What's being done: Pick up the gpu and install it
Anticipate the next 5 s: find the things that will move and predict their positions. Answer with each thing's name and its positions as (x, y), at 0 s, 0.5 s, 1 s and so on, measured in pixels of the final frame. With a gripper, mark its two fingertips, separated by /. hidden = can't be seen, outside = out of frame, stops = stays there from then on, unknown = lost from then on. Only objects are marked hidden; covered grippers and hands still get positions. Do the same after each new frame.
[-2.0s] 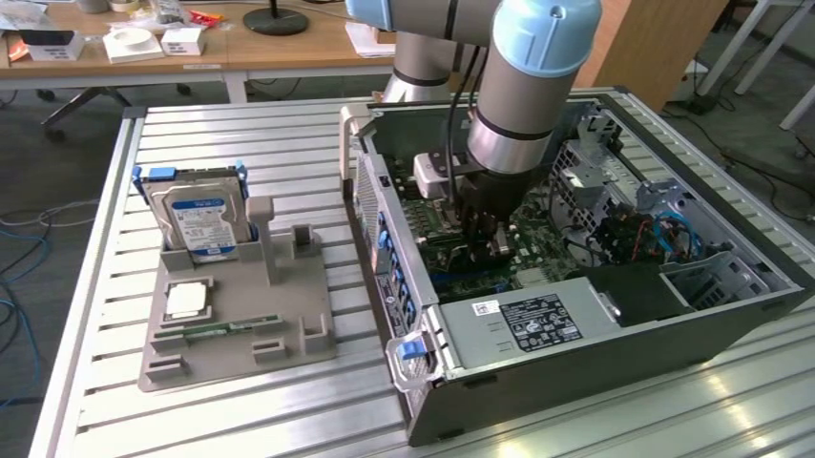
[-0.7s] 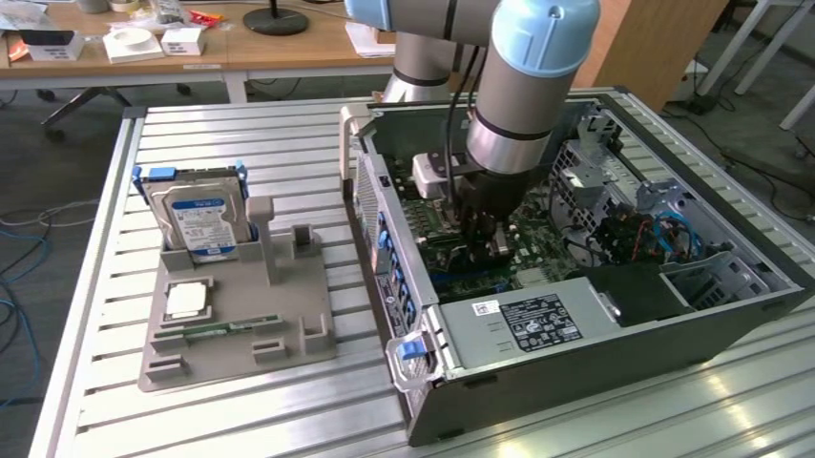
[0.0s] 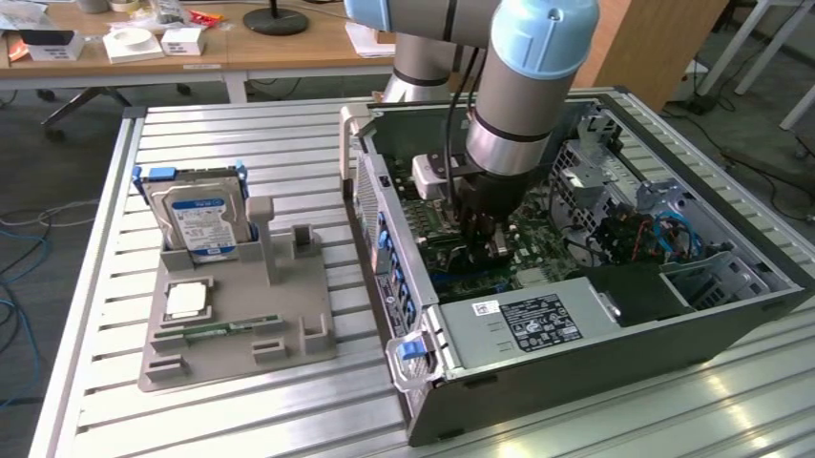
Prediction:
robot gripper: (472, 262)/(470, 254) (472, 263)/(469, 255) (472, 263)/(469, 255) (474, 259)/(471, 249) (477, 252)/(473, 241) (480, 242)/(475, 230) (483, 233)/(477, 220) (486, 224)/(480, 210) (488, 218)/(481, 203) stops

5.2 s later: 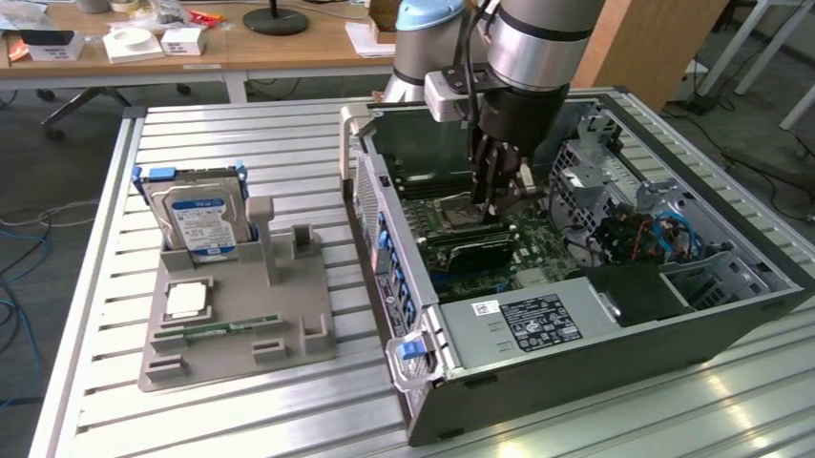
robot gripper: (488, 218)/(481, 202) (485, 215)/(481, 206) (484, 214)/(481, 209) (483, 215)/(480, 210) (482, 216)/(480, 211) (481, 217)/(479, 212) (480, 218)/(479, 213) (479, 220)/(478, 215) stops

